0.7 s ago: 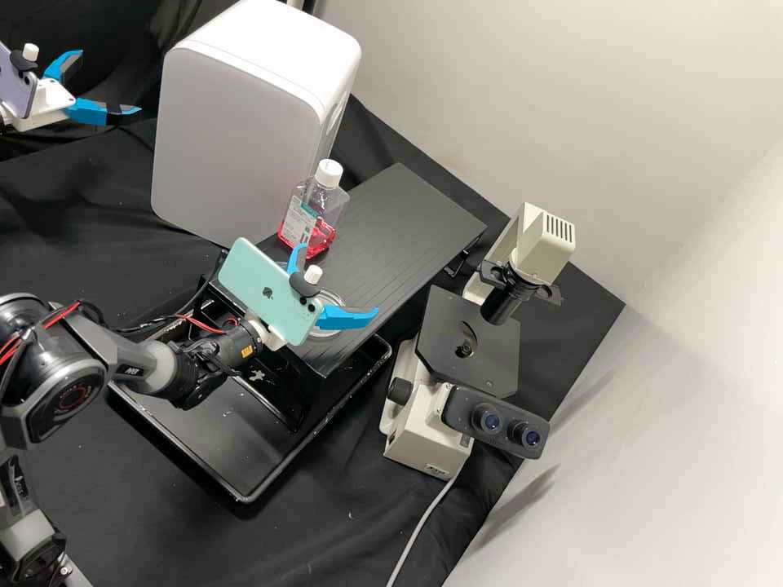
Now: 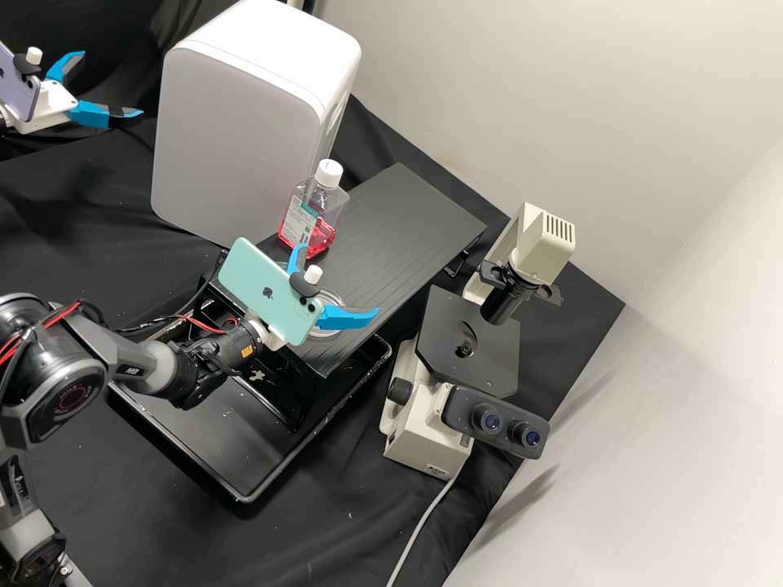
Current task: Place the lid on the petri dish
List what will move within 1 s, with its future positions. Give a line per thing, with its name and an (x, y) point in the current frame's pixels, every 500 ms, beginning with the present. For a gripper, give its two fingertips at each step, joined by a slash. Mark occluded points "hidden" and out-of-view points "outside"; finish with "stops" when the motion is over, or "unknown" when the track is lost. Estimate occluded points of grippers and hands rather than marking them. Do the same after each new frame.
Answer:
robot's left gripper: (137, 118)/(79, 63) (164, 173)/(117, 111) (163, 214)/(132, 150)

